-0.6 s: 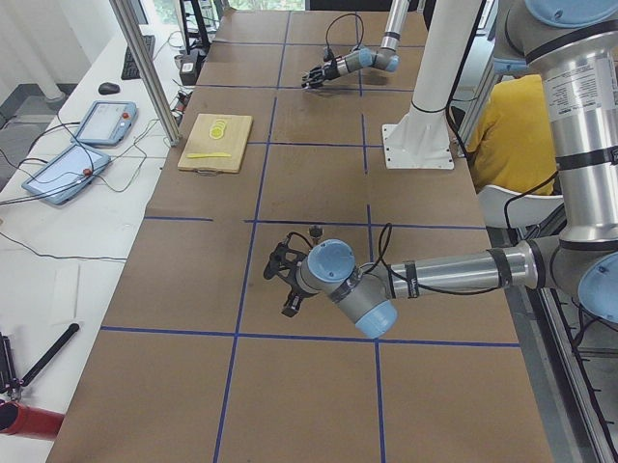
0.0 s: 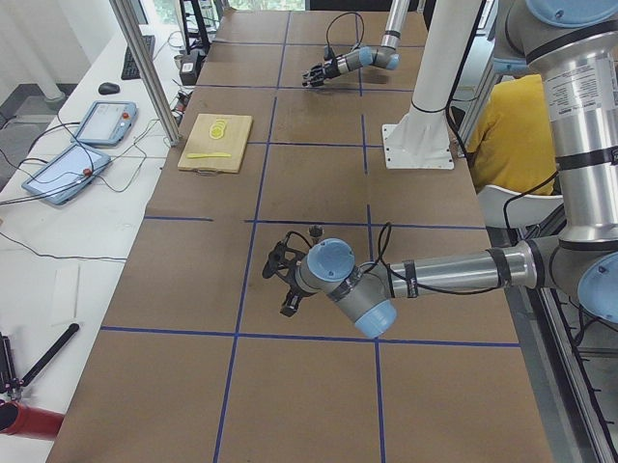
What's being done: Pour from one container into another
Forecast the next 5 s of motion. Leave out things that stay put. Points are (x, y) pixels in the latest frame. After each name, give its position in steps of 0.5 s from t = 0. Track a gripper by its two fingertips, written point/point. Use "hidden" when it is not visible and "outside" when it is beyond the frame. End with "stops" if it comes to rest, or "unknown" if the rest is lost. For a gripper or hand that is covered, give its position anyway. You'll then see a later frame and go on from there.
robot's left gripper: (286, 305)/(300, 277) (285, 305)/(299, 276) (285, 305)/(299, 276) (288, 310)/(302, 281) (288, 324)/(301, 294) (293, 325)/(304, 295) (302, 322)/(313, 291) (291, 333)/(305, 302) (291, 343)/(303, 309) (290, 322)/(299, 288) (286, 334)/(296, 299)
robot's right gripper: (302, 84)/(302, 77) (304, 86)/(304, 75) (308, 75)/(308, 64) (309, 58)/(308, 49) (300, 34)/(299, 25) (301, 15)/(299, 6) (316, 16)/(312, 9) stops

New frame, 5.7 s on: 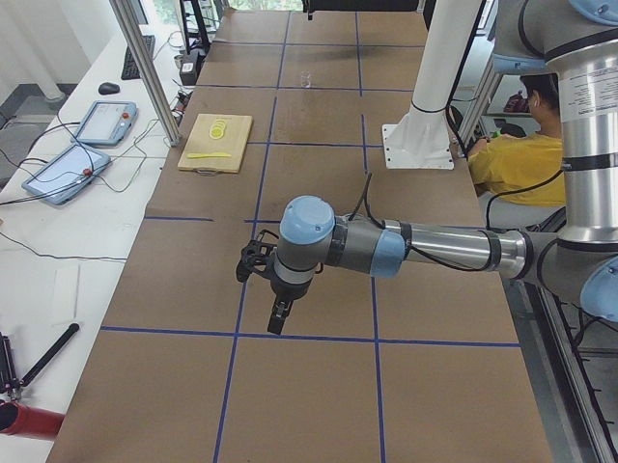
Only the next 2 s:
robot's left gripper: (275, 329)/(288, 296) (279, 335)/(291, 301) (281, 337)/(292, 303) (289, 336)/(298, 302) (300, 327)/(307, 294)

